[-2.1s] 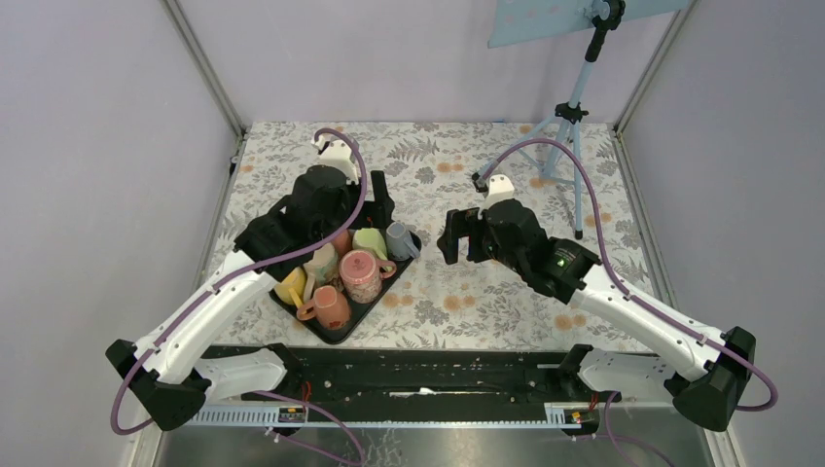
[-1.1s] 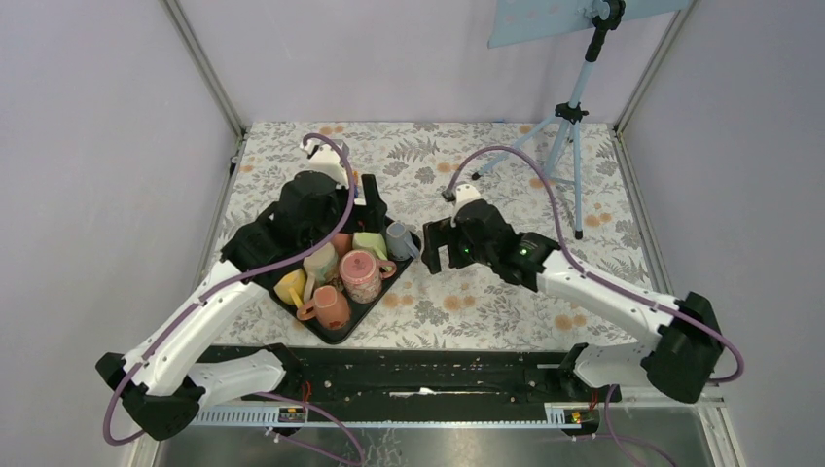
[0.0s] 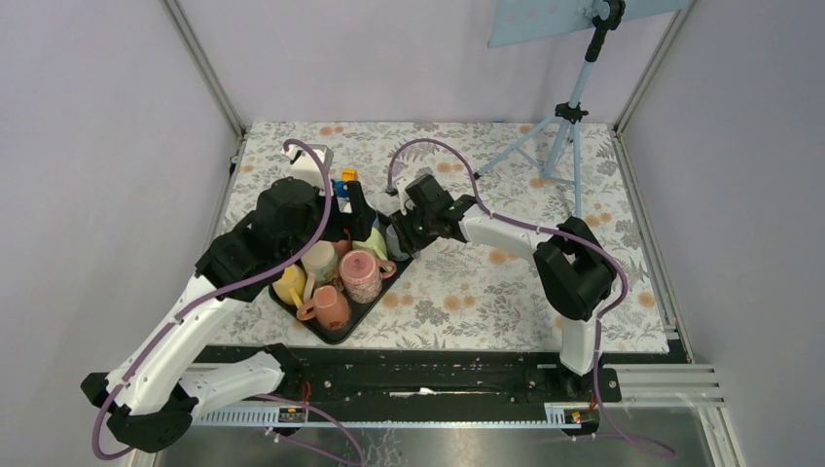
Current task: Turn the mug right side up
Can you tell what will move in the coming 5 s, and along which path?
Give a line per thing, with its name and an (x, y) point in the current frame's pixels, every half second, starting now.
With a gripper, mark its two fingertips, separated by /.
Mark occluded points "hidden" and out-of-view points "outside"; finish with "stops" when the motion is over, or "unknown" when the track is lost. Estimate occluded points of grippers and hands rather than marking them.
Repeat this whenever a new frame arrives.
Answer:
gray mug: (401, 241) (401, 241) (403, 236) (409, 215) (402, 184) (396, 159) (393, 154) (391, 152) (392, 151) (394, 152) (405, 155)
robot's left gripper: (333, 209)/(375, 212) (334, 208)/(376, 211) (339, 207)/(379, 208) (357, 215)/(393, 213) (372, 208)/(394, 198) (386, 202)/(394, 189) (394, 185)/(395, 173) (404, 184)/(404, 178) stops
robot's right gripper: (402, 249)/(414, 240) (404, 249)/(414, 242) (408, 244)/(412, 242) (418, 225)/(423, 224) (412, 192)/(416, 193) (400, 169)/(402, 171) (398, 168)/(398, 170) (395, 168)/(395, 170) (394, 167)/(395, 169) (394, 169)/(399, 176) (408, 187)/(423, 195)

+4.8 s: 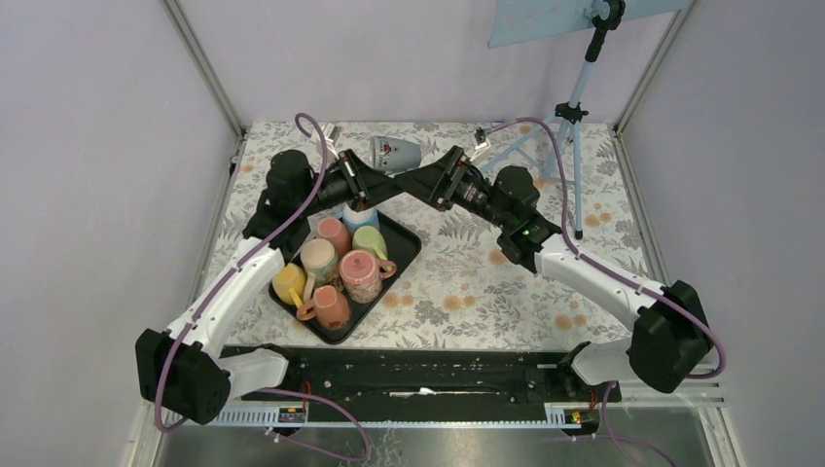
gray mug: (396, 155) (419, 156) (435, 169) hidden hidden hidden (427, 172) stops
robot's left gripper: (403, 186)/(405, 184) (421, 188)/(424, 187) (436, 196)/(440, 196) (431, 192)/(435, 192) (420, 196)/(424, 197) (414, 195)/(432, 197) (403, 177)/(437, 180) (377, 178)/(414, 178) (346, 208)/(384, 208) (336, 224)/(373, 222) (336, 224)/(373, 221)
robot's right gripper: (395, 177)/(404, 185) (452, 199)/(479, 206) (492, 217)/(528, 226) (491, 224)/(528, 232) (487, 227)/(523, 234) (486, 227)/(523, 235) (481, 229)/(518, 234) (444, 243)/(476, 238) (407, 250)/(438, 243) (386, 251)/(417, 243) (383, 256)/(413, 247)

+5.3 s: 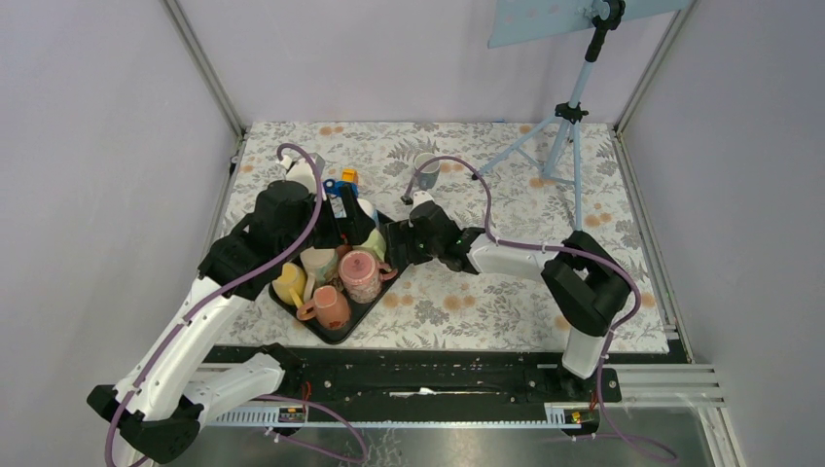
light green mug: (370, 244) (370, 244) (370, 244) (370, 244) (370, 244) (374, 244) (374, 244) (375, 244) (378, 243) (385, 241) (394, 235)
robot's right gripper: (386, 259)/(416, 250) (388, 261)/(418, 252) (396, 265)/(426, 252) (383, 252)/(412, 238) (380, 255)/(408, 240) (384, 252)/(405, 239) (386, 255)/(401, 242) (384, 254)/(393, 245) (388, 250)/(391, 247) (398, 249)/(401, 246) (407, 247)/(411, 244)

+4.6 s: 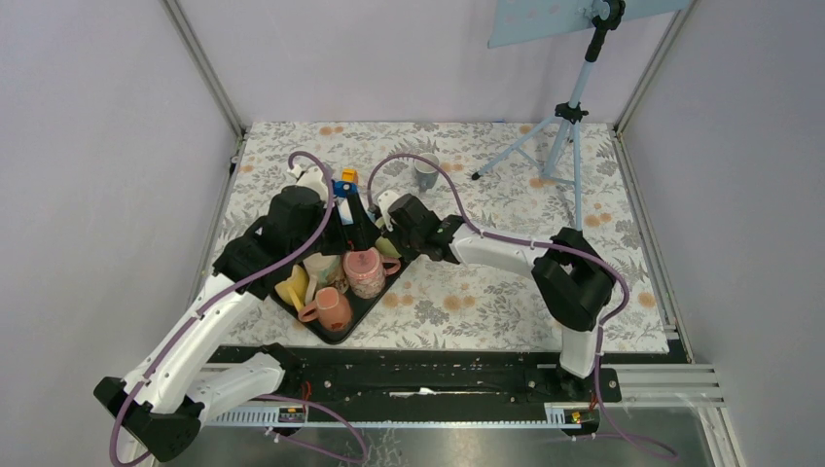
light green mug: (387, 240) (397, 234) (409, 215) (406, 186) (392, 159) (382, 152) (380, 146) (388, 149) (389, 150) (380, 141) (388, 137)
robot's left gripper: (343, 235)/(379, 231) (349, 233)/(383, 227) (359, 233)/(392, 226) (375, 224)/(401, 215) (382, 208)/(393, 192) (393, 192)/(392, 182) (392, 182)/(391, 179) (393, 183)/(393, 180) (392, 184)/(393, 182) (383, 172)/(387, 170) (385, 164)/(389, 163)
robot's right gripper: (400, 248)/(403, 245) (409, 245)/(413, 242) (419, 230)/(423, 228) (411, 199)/(415, 200) (396, 179)/(398, 180) (387, 172)/(388, 173) (387, 166)/(387, 168) (389, 170)/(391, 174) (394, 178)/(410, 186) (430, 201)/(456, 208) (454, 216)/(486, 221)

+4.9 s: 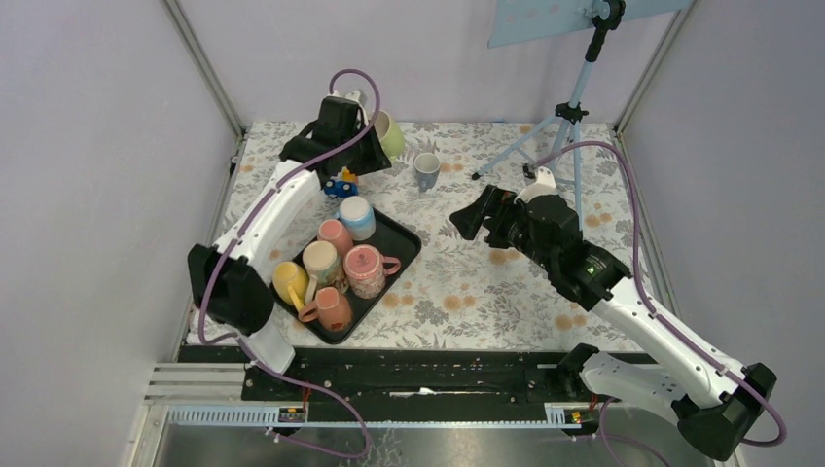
light green mug: (387, 135) (393, 151) (396, 157) stops
robot's left gripper: (384, 165)/(389, 163) (389, 173)/(393, 172) (394, 175)/(398, 175) (393, 181)/(397, 180) (393, 181)/(397, 181) (394, 182)/(398, 182) (393, 178)/(403, 177) (379, 168)/(411, 165) (363, 153)/(399, 147) (341, 177)/(378, 170) (328, 186)/(365, 179)
robot's right gripper: (452, 215)/(484, 220) (462, 220)/(495, 225) (464, 220)/(497, 225) (464, 222)/(497, 227) (464, 223)/(496, 228) (462, 225)/(495, 229) (460, 223)/(492, 228) (455, 228)/(488, 230) (428, 238)/(456, 225) (395, 264)/(406, 236) (375, 276)/(379, 243)

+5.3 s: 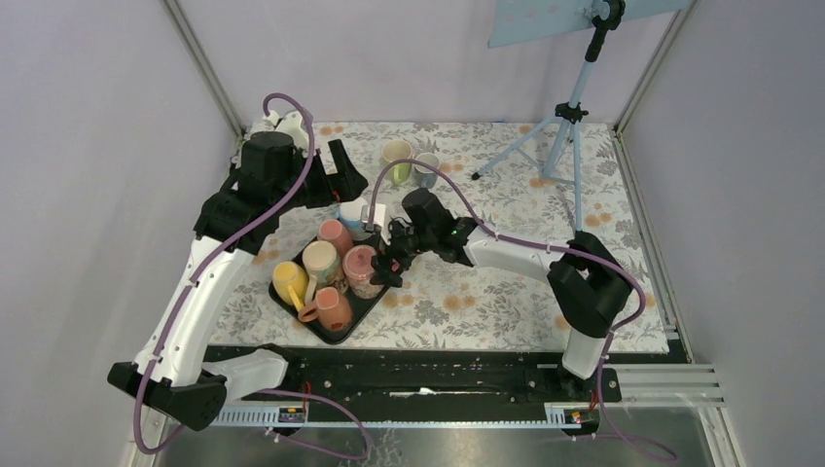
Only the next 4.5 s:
large pink patterned mug: (366, 272) (366, 269) (366, 262) (367, 256) stops
robot's left gripper: (328, 188)/(366, 181) (331, 188)/(367, 182) (332, 189)/(368, 182) (335, 191)/(371, 185) (339, 211)/(374, 204) (351, 239)/(382, 228) (358, 237)/(386, 224) (360, 236)/(388, 222) (361, 236)/(389, 221) (343, 209)/(372, 196)
robot's right gripper: (371, 282)/(375, 249) (367, 279)/(373, 246) (369, 276)/(377, 243) (374, 263)/(391, 233) (390, 251)/(404, 221) (389, 253)/(396, 221) (386, 258)/(391, 228) (390, 268)/(395, 240) (388, 266)/(396, 237) (388, 261)/(395, 233)

